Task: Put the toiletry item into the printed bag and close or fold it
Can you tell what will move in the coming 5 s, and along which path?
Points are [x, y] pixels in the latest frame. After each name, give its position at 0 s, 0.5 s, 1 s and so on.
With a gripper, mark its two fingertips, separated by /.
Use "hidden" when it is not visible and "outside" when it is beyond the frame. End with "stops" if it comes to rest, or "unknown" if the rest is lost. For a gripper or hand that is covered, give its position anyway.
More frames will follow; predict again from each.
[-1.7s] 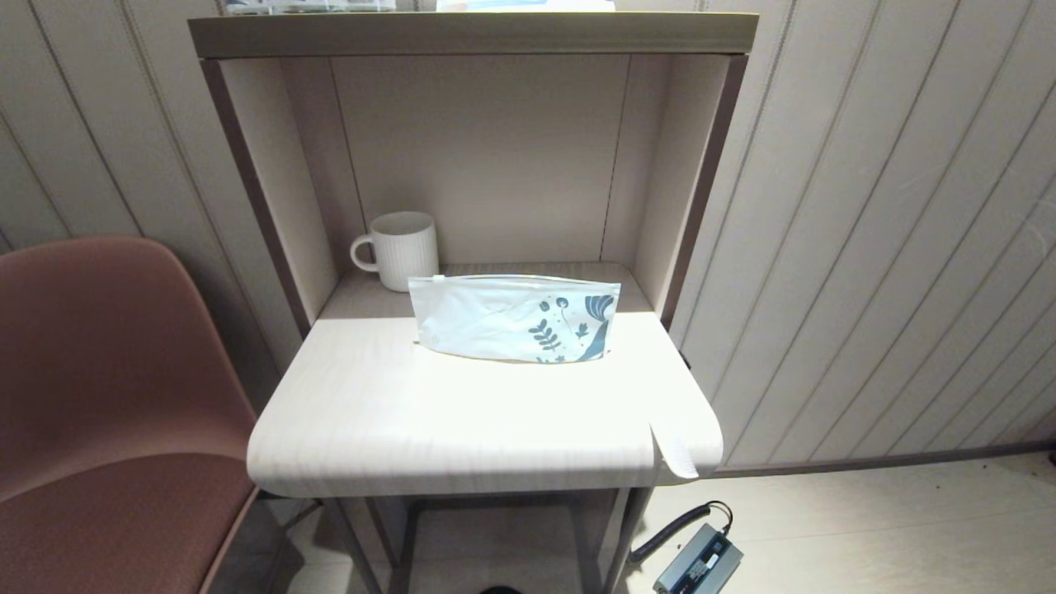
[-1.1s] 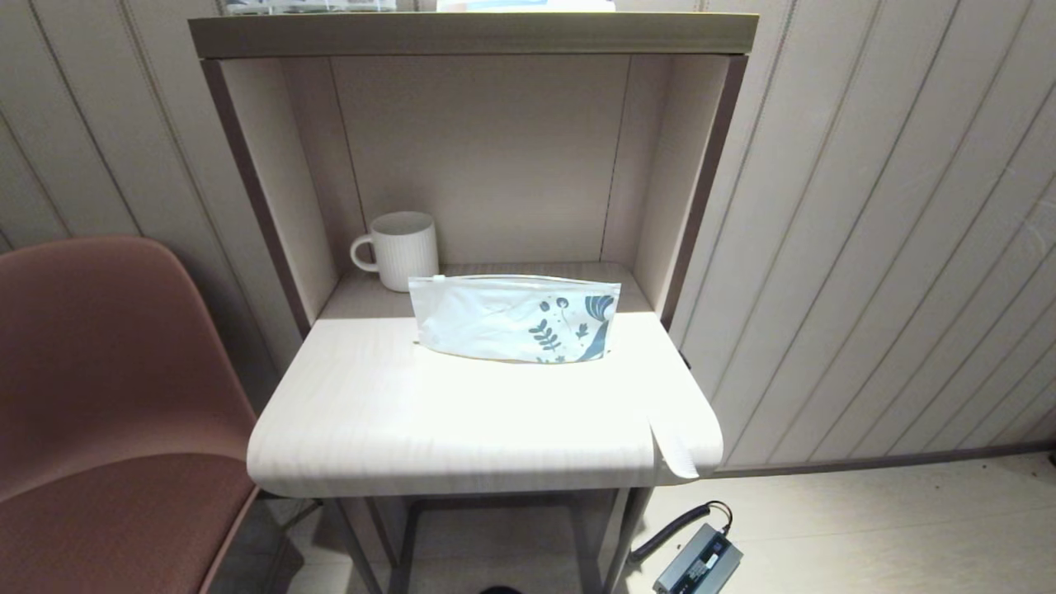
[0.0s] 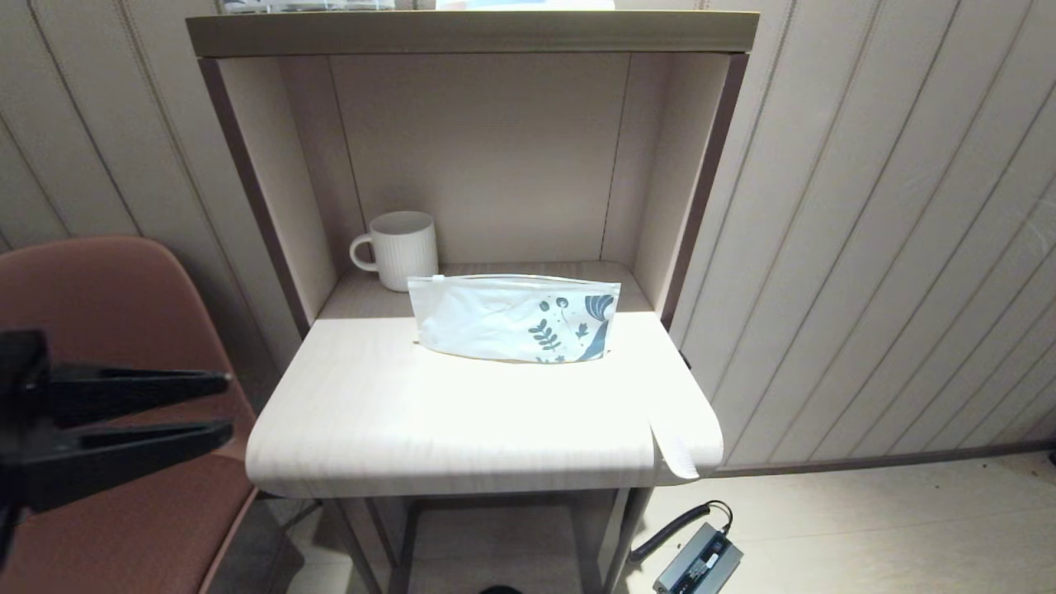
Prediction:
printed zip bag: [515, 318] [515, 318] [515, 318] [515, 318] [515, 318] [515, 318] [515, 318] [516, 316] [513, 305] [497, 272] [479, 298]
robot's left gripper: [223, 380]/[226, 422] [327, 276]/[358, 331] [383, 281]/[408, 339] [410, 281]/[431, 337] [434, 279]/[455, 332] [443, 281]/[464, 332] [448, 285]/[463, 323] [455, 305]/[456, 306] [451, 311]/[452, 312] [409, 280]/[409, 282] [378, 307]/[378, 309]

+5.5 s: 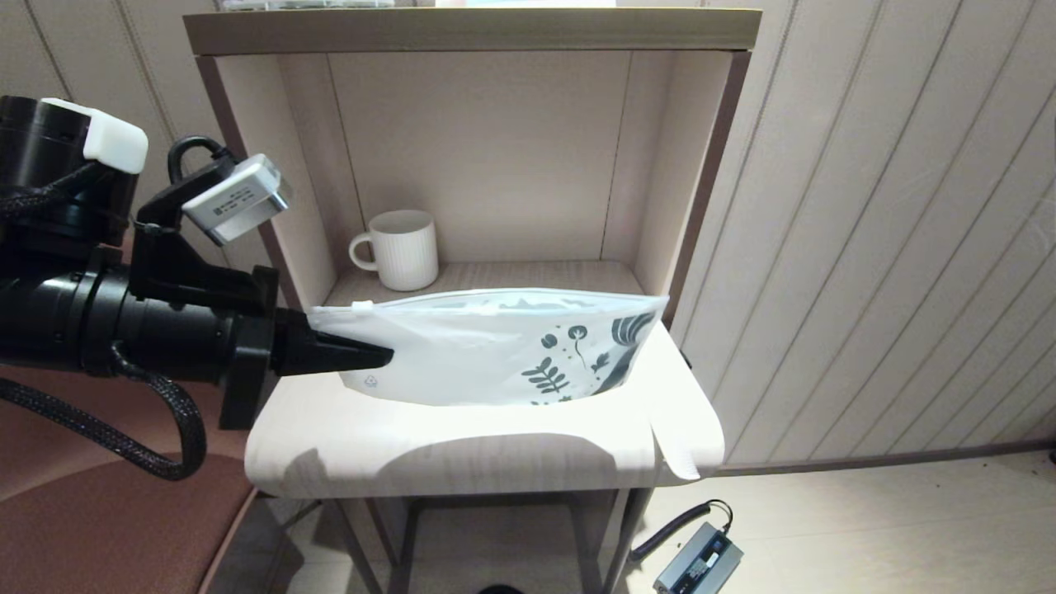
printed zip bag: [492, 346] [495, 367] [492, 381] [501, 378] [509, 374] [514, 370] stops
robot's left gripper: [390, 351]/[391, 352] [408, 377]/[409, 379] [403, 379]/[403, 381] [413, 364]/[414, 366] [415, 368]/[416, 370] [422, 363]/[423, 365] [435, 359]/[436, 361] [436, 363]/[437, 364] [437, 366]/[437, 367] [442, 364]/[443, 366] [444, 369]/[445, 370]
robot's right gripper: outside outside outside outside outside [876, 390]/[877, 393] [851, 435]/[859, 464] [800, 492]/[828, 525] [758, 490]/[791, 521] [710, 455]/[743, 492] [669, 448]/[703, 486]

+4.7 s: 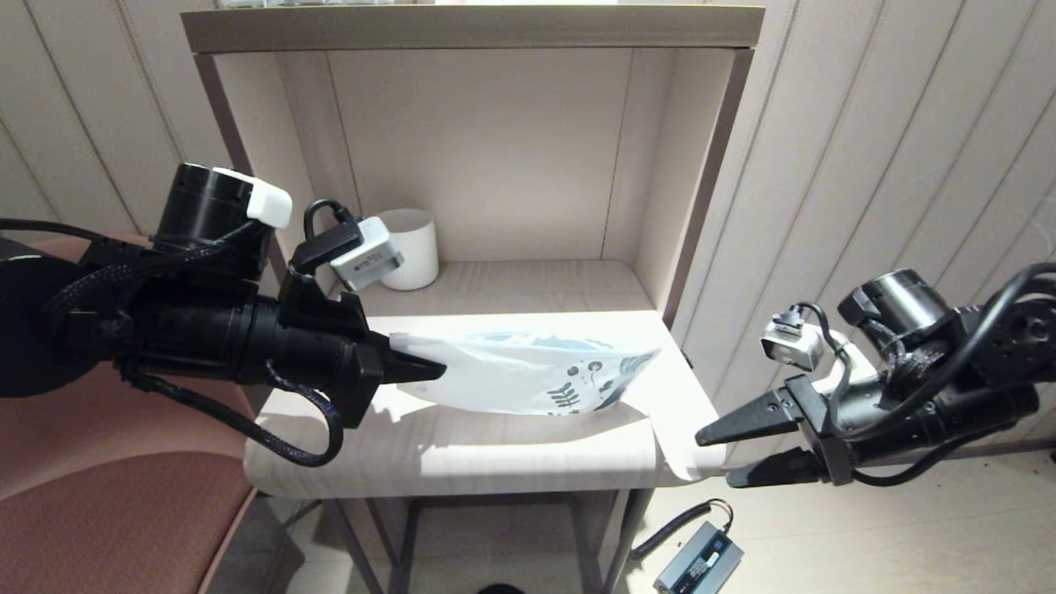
printed zip bag: [520, 371] [520, 369] [521, 366] [521, 366] [523, 366] [523, 364] [523, 361] [531, 367] [543, 337] [555, 345] [565, 348]
white comb: [663, 414] [663, 414] [663, 414] [663, 414] [663, 414] [662, 411] [670, 403] [776, 362] [835, 201] [739, 205] [660, 250]
robot's left gripper: [443, 365]/[444, 366] [445, 371]/[446, 372] [449, 367]/[450, 369] [450, 366]/[451, 367] [451, 366]/[452, 367] [452, 365]/[453, 367] [453, 366]/[454, 368] [451, 362]/[452, 364] [463, 331]/[464, 332] [475, 338]/[475, 339] [488, 338]/[489, 340]
robot's right gripper: [698, 446]/[729, 484] [660, 445]/[695, 483] [651, 430]/[686, 472] [645, 424]/[678, 465] [652, 434]/[674, 463] [662, 448]/[663, 449] [674, 444]/[675, 446] [795, 446]/[797, 445] [845, 290]/[846, 288] [787, 277]/[788, 274] [711, 314]/[711, 310]

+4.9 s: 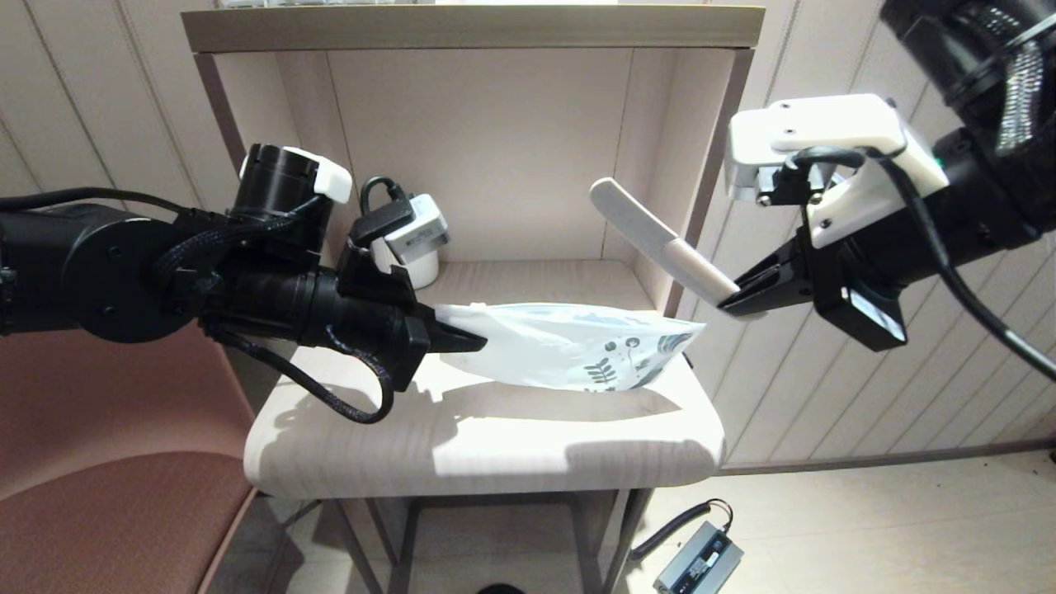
printed zip bag: [563, 346] [578, 354] [581, 356] [581, 356] [583, 360] [588, 361] stops
white comb: [672, 249] [588, 258] [561, 266] [572, 254] [576, 262] [581, 265] [594, 259] [588, 281] [587, 280] [588, 264] [585, 263]
robot's left gripper: [485, 338]/[486, 339] [501, 341]/[501, 343] [501, 342]/[501, 344] [503, 343]/[504, 344] [503, 341]/[504, 343] [504, 340]/[505, 341] [506, 338]/[507, 339] stops
robot's right gripper: [723, 308]/[723, 304] [634, 315]/[634, 312] [604, 315]/[604, 312] [618, 300]/[619, 297] [621, 325]/[622, 322] [625, 316]/[626, 313] [642, 329]/[642, 325] [635, 337]/[635, 334] [634, 343]/[634, 340] [633, 330]/[634, 327] [637, 325]/[638, 322]

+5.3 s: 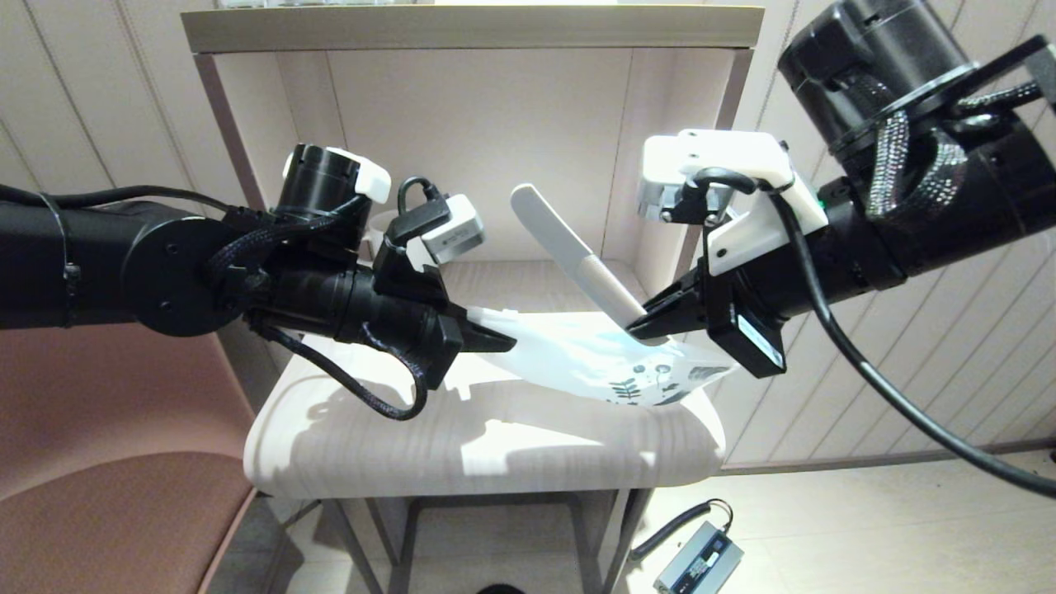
printed zip bag: [596, 356] [592, 358] [594, 353] [596, 351] [597, 351] [596, 351] [597, 348] [599, 344] [605, 346] [606, 339] [606, 330]
white comb: [584, 264] [575, 285] [594, 307] [614, 314] [625, 325] [629, 332] hidden hidden hidden hidden hidden
robot's left gripper: [514, 338]/[514, 339] [516, 338]/[517, 339] [518, 332]/[519, 333] [518, 328]/[519, 330] [521, 330]/[521, 332] [522, 328]/[523, 330] [523, 334]/[524, 336] [524, 332]/[524, 334] [525, 327]/[526, 328] [525, 320]/[525, 321] [519, 316]/[520, 316]
robot's right gripper: [630, 330]/[631, 327] [619, 342]/[619, 339] [635, 361]/[635, 358] [657, 366]/[657, 363] [668, 370]/[668, 367] [675, 376]/[675, 373] [677, 397]/[676, 348] [676, 381]/[679, 299] [675, 308]/[699, 231] [582, 188]/[650, 188] [557, 228]/[628, 215]

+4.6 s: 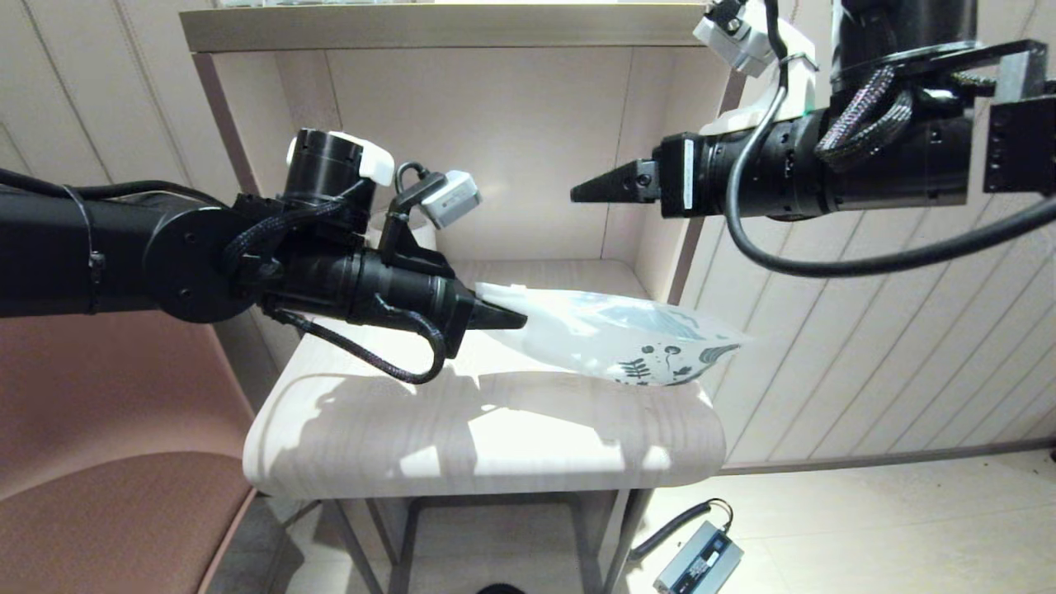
printed zip bag: [606, 337] [606, 329] [605, 330] [605, 333] [606, 335] [606, 336] [607, 338] [606, 339] [606, 343] [606, 356] [604, 364]
robot's left gripper: [524, 317]/[525, 318] [519, 311]/[520, 312] [519, 309]/[520, 310] [519, 312]/[520, 313] [519, 313]/[520, 314] [518, 312]/[520, 313] [518, 312]/[520, 313] [518, 311]/[519, 312] [517, 315]/[518, 316] [506, 330]/[507, 331] [507, 328]/[508, 328]
robot's right gripper: [572, 193]/[641, 191] [557, 231]/[628, 217] [548, 238]/[622, 220] [542, 263]/[615, 236] [537, 264]/[610, 234] [560, 252]/[591, 240] [568, 256]/[570, 255] [519, 266]/[566, 242] [479, 300]/[546, 258] [474, 297]/[545, 244] [467, 307]/[537, 246]

